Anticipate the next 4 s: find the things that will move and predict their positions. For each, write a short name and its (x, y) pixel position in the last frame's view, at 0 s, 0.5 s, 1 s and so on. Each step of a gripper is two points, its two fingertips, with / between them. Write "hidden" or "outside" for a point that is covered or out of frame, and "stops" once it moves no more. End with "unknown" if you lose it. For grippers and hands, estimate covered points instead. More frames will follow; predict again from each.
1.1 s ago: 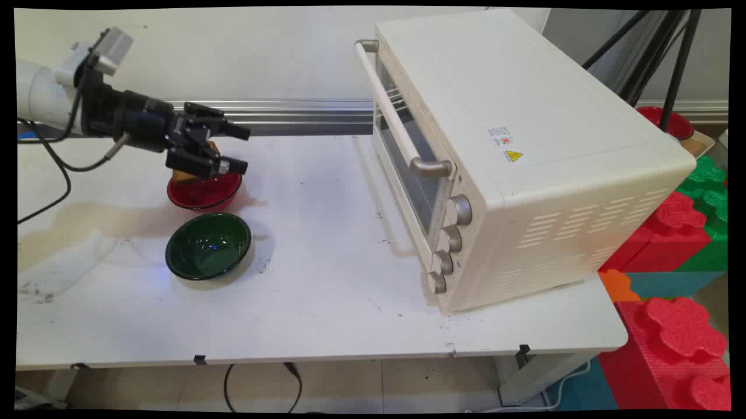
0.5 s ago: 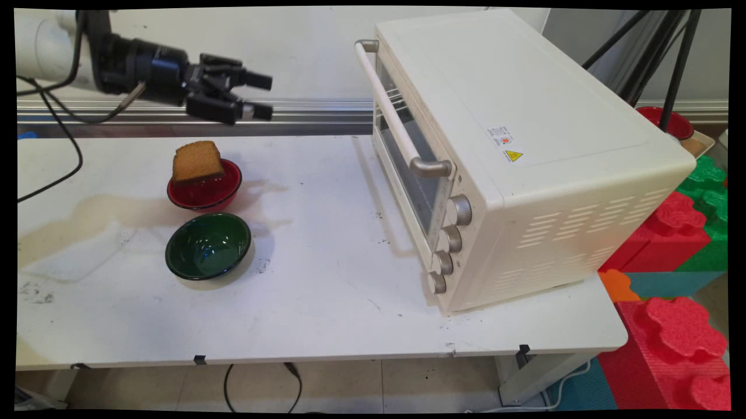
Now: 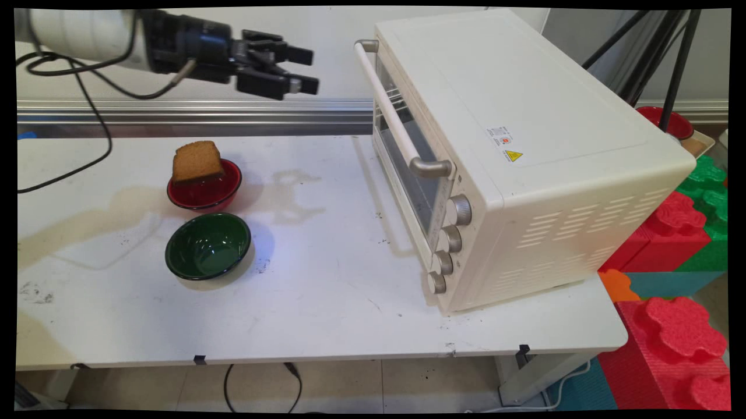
toaster oven glass door with handle: (406, 147) (406, 147) (406, 147) (405, 147) (399, 148) (384, 155) (364, 166) (347, 177) (340, 187)
black robot gripper: (312, 57)/(317, 86) (356, 59)/(367, 86) (388, 70)/(392, 80) (400, 84)/(396, 91) (393, 92)/(388, 97) (368, 108)/(363, 114) (335, 135)/(330, 141) (306, 161)/(301, 167) (291, 179)/(288, 185)

